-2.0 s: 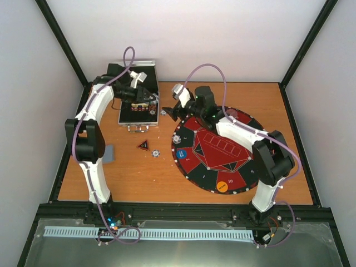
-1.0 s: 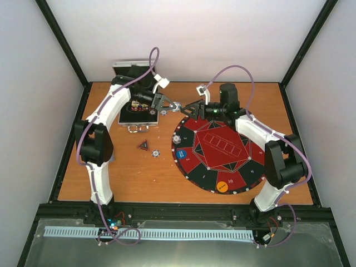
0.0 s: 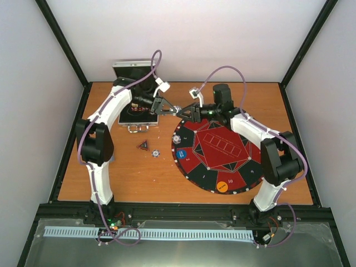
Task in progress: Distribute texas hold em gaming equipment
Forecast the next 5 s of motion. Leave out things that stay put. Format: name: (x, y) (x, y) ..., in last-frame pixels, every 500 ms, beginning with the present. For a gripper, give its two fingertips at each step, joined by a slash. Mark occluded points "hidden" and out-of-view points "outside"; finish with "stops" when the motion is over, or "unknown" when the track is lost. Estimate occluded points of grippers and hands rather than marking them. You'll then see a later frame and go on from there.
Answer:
green poker chip: (176, 111) (179, 127) (197, 158) (205, 172) (202, 178) stops
blue and white poker chip: (176, 111) (179, 127) (197, 158) (205, 172) (202, 179) (203, 179) (203, 184) (202, 185) stops
blue and white poker chip: (176, 111) (179, 127) (197, 158) (205, 172) (202, 179) (203, 180) (201, 190) (200, 193) stops
blue and white poker chip: (176, 111) (179, 127) (197, 158) (205, 173) (202, 179) (203, 180) (200, 193) (198, 199) (197, 203) stops
robot's left gripper: (176, 111)/(177, 112) (178, 127)/(179, 128) (197, 158)/(198, 160) (205, 174)/(206, 176) (201, 179)/(201, 182) (203, 178)/(203, 181) (203, 175)/(204, 180) (206, 161)/(207, 168) (197, 133)/(198, 142) (156, 114)/(162, 121) (143, 105)/(147, 117)
robot's right gripper: (177, 115)/(179, 112) (192, 121)/(203, 116) (224, 125)/(241, 123) (222, 128)/(238, 125) (227, 127)/(245, 124) (225, 127)/(243, 123) (223, 127)/(240, 123) (221, 125)/(237, 121) (212, 129)/(223, 123) (191, 155)/(199, 143) (188, 138)/(198, 124)

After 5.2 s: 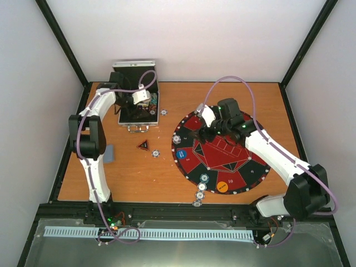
brown poker chip stack: (152, 112) (152, 112) (152, 112) (152, 112) (153, 112) (153, 112) (153, 110) (154, 99) (157, 88) stops
robot's left gripper: (146, 103)/(148, 115) (149, 105)/(150, 114) (151, 106)/(152, 113) (152, 107)/(152, 114) (152, 110)/(153, 118) (153, 108)/(153, 117) (153, 111)/(154, 115) (152, 96)/(154, 99) (158, 89)/(161, 89) (161, 91)/(163, 90) (162, 91)/(164, 90)
robot's right gripper: (190, 134)/(200, 121) (189, 130)/(199, 118) (190, 131)/(199, 119) (189, 131)/(199, 119) (189, 132)/(198, 120) (188, 133)/(197, 122) (188, 132)/(196, 121) (190, 124)/(200, 113) (165, 101)/(174, 86) (160, 95)/(166, 83) (159, 95)/(163, 84)

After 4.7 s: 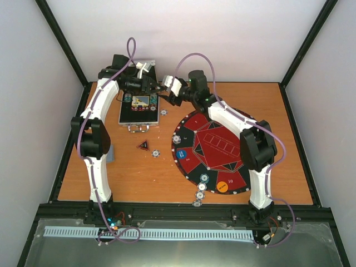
brown poker chip stack: (159, 88) (159, 89) (159, 89) (161, 90) (165, 93) (176, 108) (193, 134) (207, 153) (213, 169) (214, 175) (214, 176)
robot's left gripper: (162, 91)/(163, 90) (163, 91)/(164, 90) (163, 91)/(164, 90) (163, 93)/(165, 91) (159, 91)/(165, 88) (154, 89)/(161, 88) (150, 87)/(157, 90) (149, 88)/(156, 93) stops
robot's right gripper: (159, 96)/(164, 83) (159, 95)/(163, 85) (159, 95)/(162, 86) (161, 97)/(163, 88) (163, 100)/(166, 92) (175, 115)/(178, 107) (193, 137)/(196, 129) (208, 159)/(209, 151) (215, 177)/(215, 169) (217, 181)/(216, 173) (216, 181)/(215, 173)

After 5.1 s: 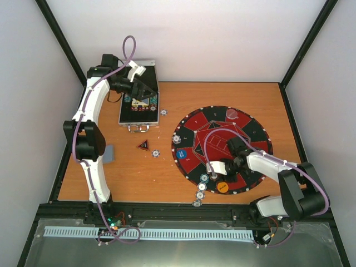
robot's left gripper: (147, 89)/(155, 95) (147, 88)/(155, 95) (146, 88)/(154, 94) (129, 85)/(141, 93) (100, 143)/(118, 147) (97, 149)/(116, 152) (98, 154)/(116, 156) (98, 158)/(114, 160) (101, 156)/(113, 158) (100, 155)/(116, 158) (104, 153)/(115, 156)
robot's right gripper: (217, 181)/(215, 173) (218, 183)/(215, 165) (220, 181)/(217, 160) (207, 134)/(220, 115) (205, 101)/(225, 94) (202, 104)/(221, 95) (198, 107)/(217, 97) (197, 108)/(215, 97) (197, 107)/(215, 96) (197, 104)/(215, 94) (198, 103)/(217, 93)

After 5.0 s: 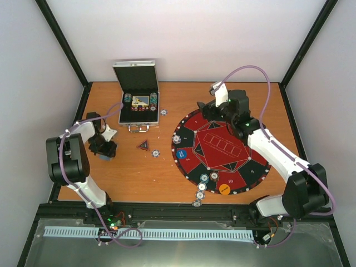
blue-backed card deck: (106, 152) (118, 125) (138, 115) (148, 110) (149, 109) (149, 108) (147, 103) (147, 101) (149, 102) (151, 103) (152, 103)
robot's left gripper: (104, 153)/(115, 156) (114, 120)/(122, 128) (137, 109)/(141, 118) (140, 109)/(143, 118) (141, 109)/(144, 118) (141, 99)/(147, 114) (145, 96)/(148, 114) (148, 94)/(151, 109) (149, 97)/(151, 109) (150, 100)/(151, 111) (149, 102)/(150, 112)
robot's right gripper: (198, 103)/(217, 93) (190, 86)/(205, 82) (159, 98)/(168, 99) (149, 106)/(155, 108) (146, 110)/(147, 110) (149, 107)/(149, 107) (151, 97)/(152, 98) (152, 97)/(153, 98) (153, 98)/(154, 98) (153, 99)/(158, 101) (157, 101)/(163, 102)

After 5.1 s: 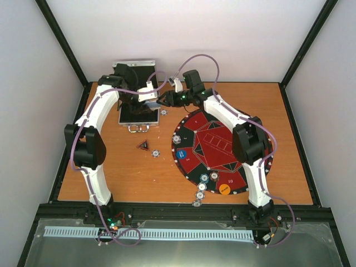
blue-backed card deck: (152, 103) (152, 103) (152, 103) (151, 104) (150, 104) (146, 104) (145, 107) (147, 107) (148, 106) (149, 106) (150, 107)
robot's left gripper: (149, 102)/(150, 112) (148, 102)/(150, 111) (148, 103)/(150, 111) (149, 103)/(150, 112) (148, 102)/(150, 113) (143, 93)/(147, 112) (141, 95)/(144, 117) (145, 96)/(147, 117) (145, 98)/(147, 114) (145, 102)/(147, 116) (145, 103)/(148, 116)
robot's right gripper: (157, 102)/(164, 102) (156, 99)/(161, 99) (154, 98)/(160, 97) (151, 103)/(158, 103) (152, 103)/(153, 103) (152, 102)/(153, 103) (151, 104)/(152, 105) (150, 103)/(151, 103) (150, 103)/(151, 103) (150, 104)/(154, 104) (152, 105)/(157, 105)

